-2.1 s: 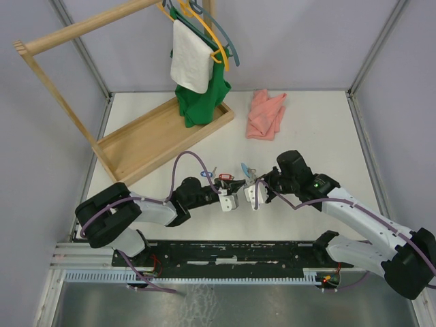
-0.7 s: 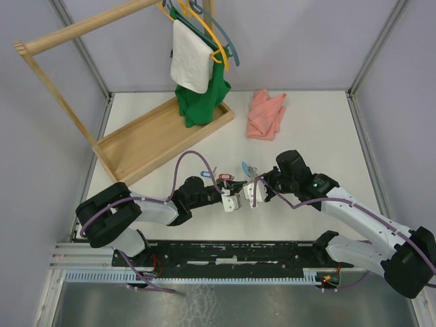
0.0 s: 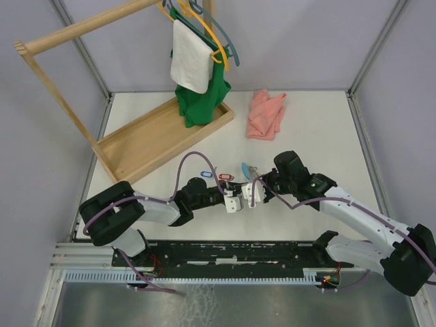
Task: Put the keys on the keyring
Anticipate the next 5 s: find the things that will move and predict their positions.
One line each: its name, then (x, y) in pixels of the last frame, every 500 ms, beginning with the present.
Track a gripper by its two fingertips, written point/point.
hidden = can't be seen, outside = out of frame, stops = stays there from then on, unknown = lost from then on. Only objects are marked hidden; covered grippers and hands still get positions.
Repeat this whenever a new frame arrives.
robot's left gripper: (248, 185)/(248, 185) (249, 185)/(249, 185) (249, 189)/(249, 189) (248, 193)/(248, 193) (247, 203)/(247, 203) (241, 192)/(241, 192) (240, 179)/(240, 179) (239, 184)/(239, 184) (239, 188)/(239, 188) (242, 188)/(242, 188) (243, 189)/(243, 189)
robot's right gripper: (254, 182)/(254, 182) (254, 183)/(254, 183) (252, 185)/(252, 185) (250, 188)/(250, 188) (247, 184)/(247, 184) (250, 184)/(250, 184) (251, 192)/(251, 192) (252, 187)/(252, 187) stops

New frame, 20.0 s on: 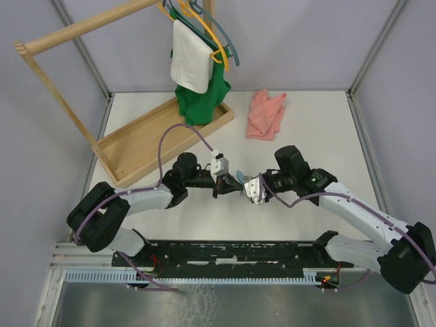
robot's right gripper: (247, 190)/(246, 185) (249, 185)/(249, 185) (246, 182)/(246, 182) (250, 181)/(250, 177) (256, 186)/(256, 179) (256, 194)/(256, 185) (252, 191)/(255, 184) (251, 191)/(256, 189) (247, 191)/(252, 189) (248, 193)/(252, 191) (246, 191)/(247, 191)

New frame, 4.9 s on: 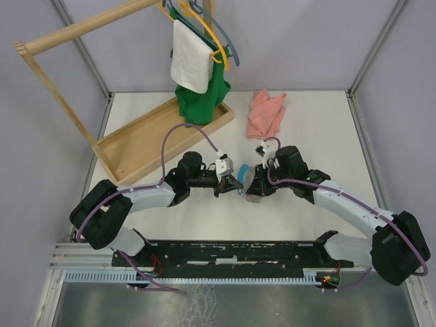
blue-handled metal keyring holder: (249, 181) (249, 181) (249, 180) (249, 179) (246, 174) (241, 170) (241, 169) (242, 170) (243, 170) stops
robot's left gripper: (243, 187)/(243, 187) (243, 187)/(243, 187) (243, 186)/(243, 186) (243, 185)/(243, 185) (243, 182)/(243, 182) (243, 180)/(243, 180) (237, 175)/(237, 175) (237, 176)/(240, 181) (243, 176)/(247, 181) (245, 179)/(249, 183) (246, 181)/(250, 184)
robot's right gripper: (247, 191)/(248, 191) (249, 190)/(252, 188) (249, 203)/(254, 195) (248, 200)/(252, 189) (250, 196)/(250, 193) (252, 188)/(252, 188) (255, 187)/(255, 187) stops

